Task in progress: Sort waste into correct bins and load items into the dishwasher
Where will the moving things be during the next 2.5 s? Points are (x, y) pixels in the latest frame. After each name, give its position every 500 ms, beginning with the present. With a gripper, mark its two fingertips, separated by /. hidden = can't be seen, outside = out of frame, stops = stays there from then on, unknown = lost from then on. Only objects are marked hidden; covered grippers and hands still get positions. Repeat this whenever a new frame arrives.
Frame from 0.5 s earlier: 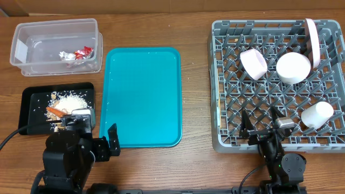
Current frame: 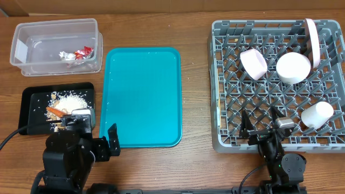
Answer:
robot's left gripper: (81, 128)/(115, 126) (91, 119)/(121, 118) (97, 113)/(126, 113) stops

